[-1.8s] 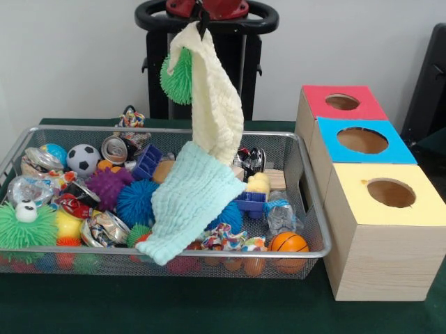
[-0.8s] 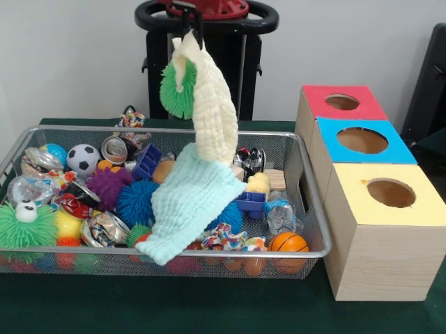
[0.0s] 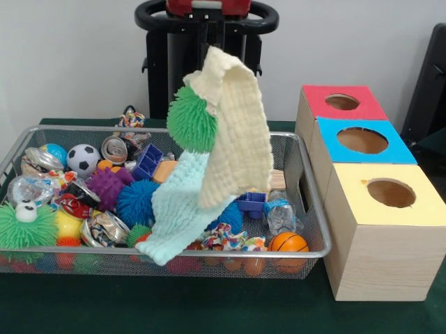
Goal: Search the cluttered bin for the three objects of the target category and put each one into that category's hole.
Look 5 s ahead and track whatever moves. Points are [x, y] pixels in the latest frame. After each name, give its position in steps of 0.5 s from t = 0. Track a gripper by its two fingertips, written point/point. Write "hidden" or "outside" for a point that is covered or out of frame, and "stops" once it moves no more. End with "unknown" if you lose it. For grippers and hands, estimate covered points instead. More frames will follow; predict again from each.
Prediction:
cream cloth: [236, 129] [231, 129] [182, 135] [132, 146] [145, 164] [138, 192] [133, 204] stops
green spiky ball: [193, 120] [191, 116] [138, 122] [86, 134] [108, 148] [115, 190] [117, 209] stops
gripper: [206, 70]/[206, 70] [199, 66]/[199, 66] [159, 60]/[159, 60] [90, 76]/[90, 76] [117, 99]/[114, 99] [139, 98]/[107, 100] [149, 96]/[117, 98] [218, 70]/[185, 75] [314, 65]/[282, 70] [332, 80]/[302, 84] [297, 96]/[266, 98]

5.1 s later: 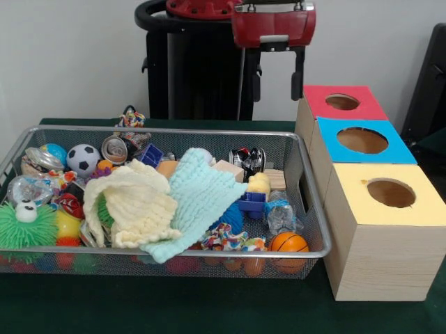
gripper: [290, 98]/[259, 99] [272, 106]/[242, 106] [283, 122]/[254, 122] [285, 142]/[258, 142] [272, 152]/[245, 151] [267, 158]/[240, 158] [266, 163]/[239, 162] [263, 170]/[236, 170] [269, 181]/[243, 180] [268, 191]/[243, 190] [266, 195]/[242, 194]

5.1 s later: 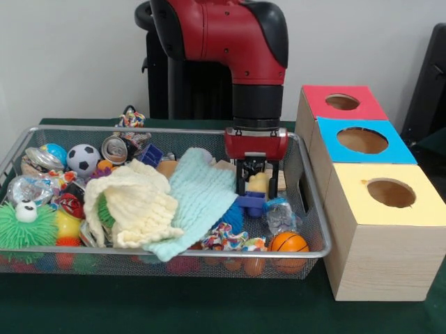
light blue cloth: [193, 203] [194, 202] [196, 199] [196, 199] [200, 196] stops
blue toy brick: [251, 204] [249, 201] [245, 196] [245, 196] [250, 187] [256, 138] [258, 118] [258, 139] [258, 205] [252, 232] [252, 232]
yellow plush duck: [258, 186] [258, 184] [259, 184] [259, 184] [269, 183] [263, 189] stops
crushed black can: [248, 165] [248, 166] [247, 168] [247, 168] [259, 164] stops
gripper: [266, 196]/[242, 195] [262, 197]/[239, 196] [256, 197]/[238, 196] [256, 197]/[239, 196] [263, 188]/[246, 186] [271, 146]/[254, 143] [275, 110]/[257, 107] [270, 133]/[252, 130] [270, 169]/[244, 168] [273, 175]/[245, 174] [260, 177]/[234, 175]

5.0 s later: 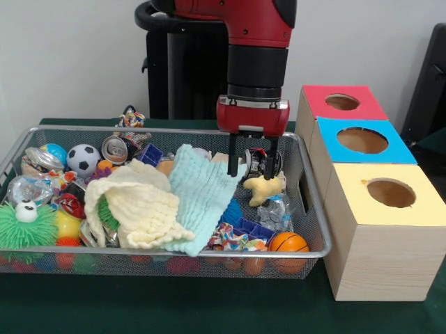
cream cloth: [137, 205] [137, 205] [139, 205] [142, 205] [145, 206] stops
green spiky ball: [118, 211] [118, 211] [118, 212] [120, 216] [121, 219] stops
light blue cloth: [199, 198] [199, 198] [202, 196] [211, 195] [217, 197] [216, 201] [216, 201] [216, 201] stops
yellow plush duck: [263, 189] [263, 189] [264, 189] [273, 185] [279, 185] [281, 189] [281, 189] [281, 188] [284, 186] [284, 186] [279, 181]
gripper: [260, 177]/[234, 175] [254, 181]/[230, 179] [251, 174]/[229, 172] [270, 172]/[247, 171] [291, 174]/[268, 174] [296, 181]/[272, 182] [296, 182]/[272, 183] [295, 182]/[272, 183] [288, 180]/[286, 180] [285, 180]/[285, 180] [282, 177]/[282, 177]

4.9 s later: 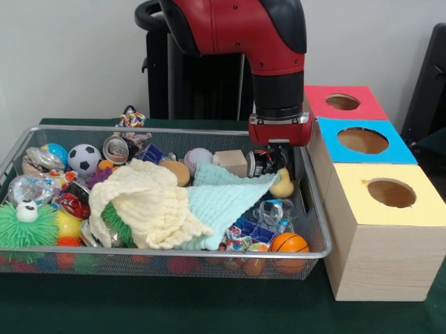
light blue cloth: [221, 202] [216, 201] [215, 205] [215, 205] [215, 205] [214, 205] [213, 205] stops
yellow plush duck: [282, 184] [269, 166] [265, 197] stops
gripper: [282, 178]/[282, 178] [265, 155]/[265, 155] [269, 155]/[244, 154] [268, 155]/[243, 153] [270, 158]/[245, 157] [274, 179]/[248, 179] [263, 182]/[239, 183] [256, 180]/[232, 180] [235, 179]/[235, 179] [227, 181]/[227, 181] [219, 180]/[219, 180]

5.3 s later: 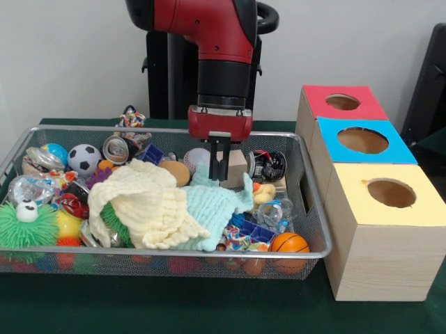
gripper: [216, 178]/[216, 178] [212, 178]/[212, 178] [220, 173]/[220, 173] [265, 165]/[265, 165] [298, 160]/[282, 159] [300, 162]/[274, 160] [293, 169]/[267, 166] [289, 177]/[265, 174] [285, 179]/[262, 177] [271, 179]/[249, 176] [254, 181]/[232, 178]

